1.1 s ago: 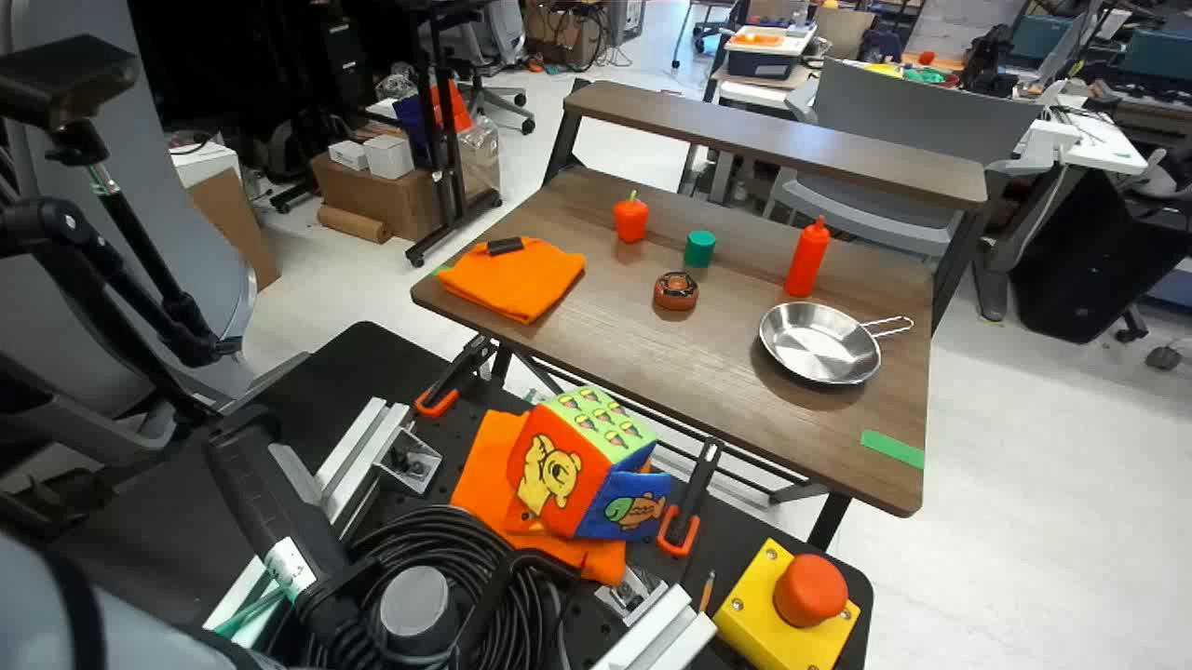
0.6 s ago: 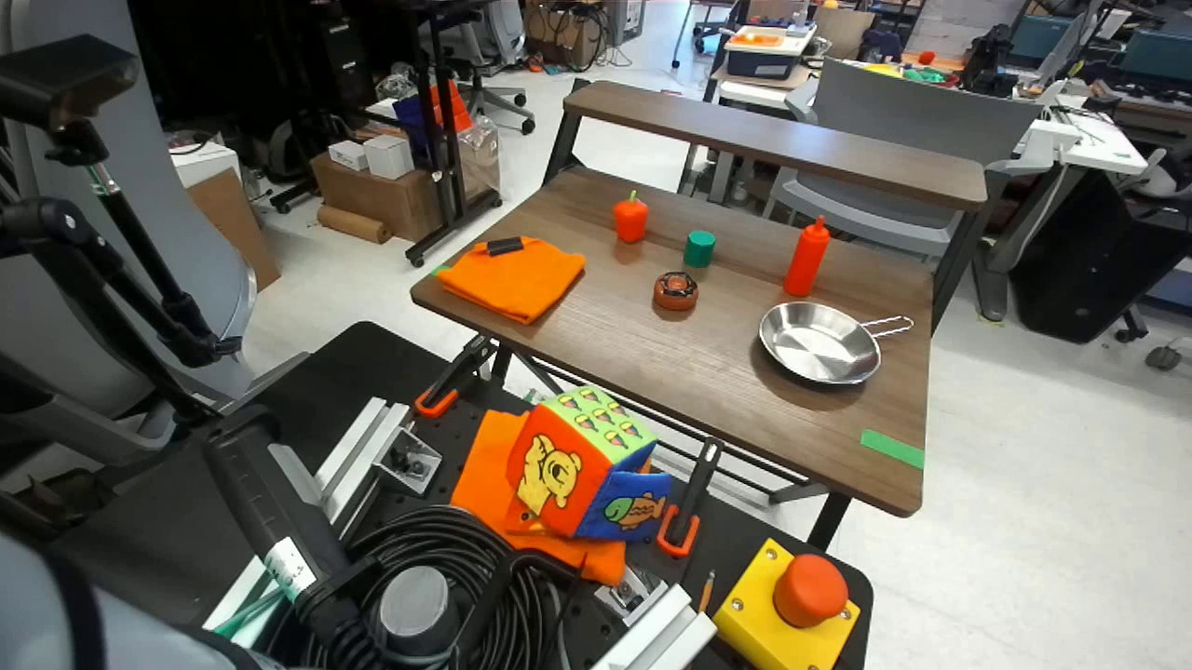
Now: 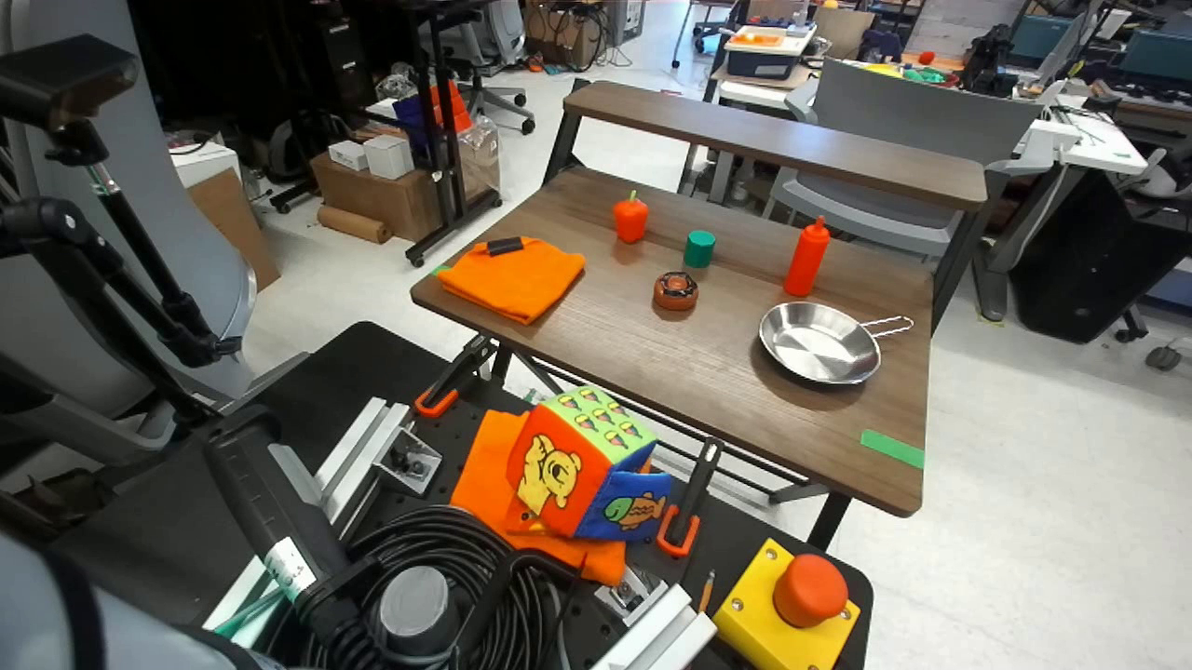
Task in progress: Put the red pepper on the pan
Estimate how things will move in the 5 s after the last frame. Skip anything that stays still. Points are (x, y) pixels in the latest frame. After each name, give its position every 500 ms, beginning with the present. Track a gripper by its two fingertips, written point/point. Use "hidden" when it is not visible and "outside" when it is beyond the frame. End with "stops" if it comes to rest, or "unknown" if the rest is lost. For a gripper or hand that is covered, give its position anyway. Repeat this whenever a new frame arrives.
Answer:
red bell pepper: (631, 220) (631, 220) (631, 220) (631, 220) (631, 220) (631, 220) (631, 220) (631, 220) (633, 216) (635, 202) (637, 130)
gripper: (414, 2)/outside (458, 6)/outside (595, 34)/(502, 9) (646, 87)/(582, 62) (657, 136)/(607, 112) (638, 164)/(594, 144) (648, 189)/(606, 170) (654, 213)/(615, 195) (646, 231)/(619, 219) (640, 213)/(620, 206) (644, 137)/(621, 133)

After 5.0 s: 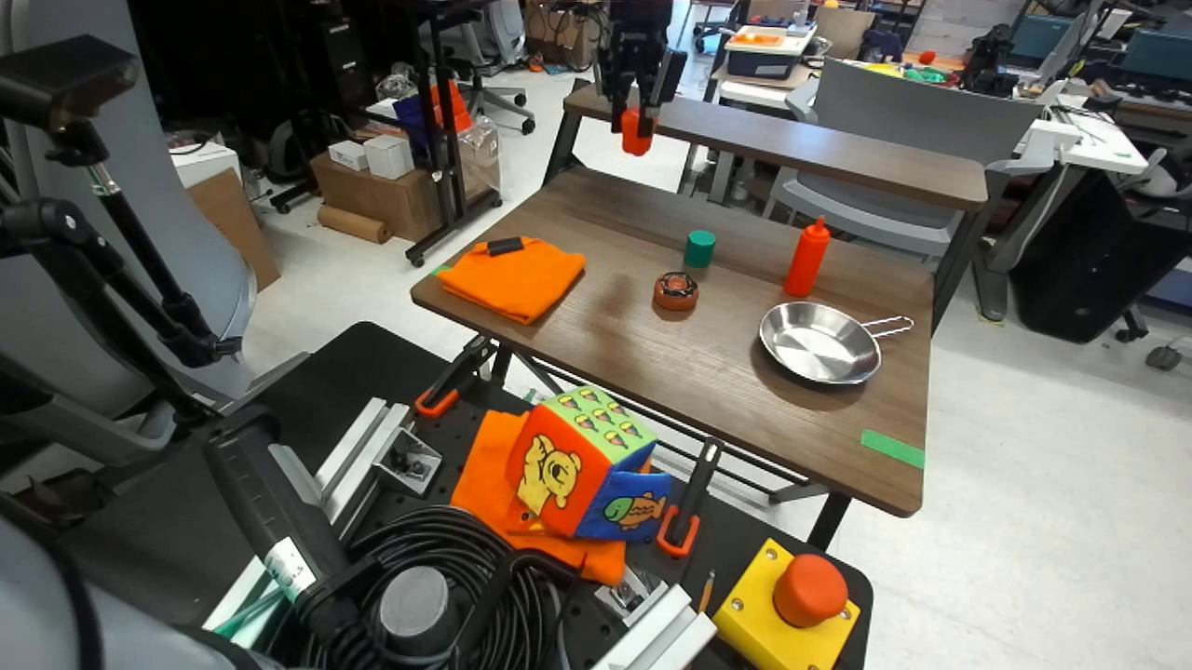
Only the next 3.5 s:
red bell pepper: (637, 130) (745, 214) (853, 298) (888, 334) (858, 308) (817, 300) (795, 306) (792, 322)
gripper: (644, 137)/(621, 133) (712, 154)/(685, 149) (863, 300)/(829, 284) (899, 371)/(865, 349) (872, 319)/(842, 302) (813, 316)/(788, 300) (802, 317)/(778, 301) (811, 340)/(773, 312)

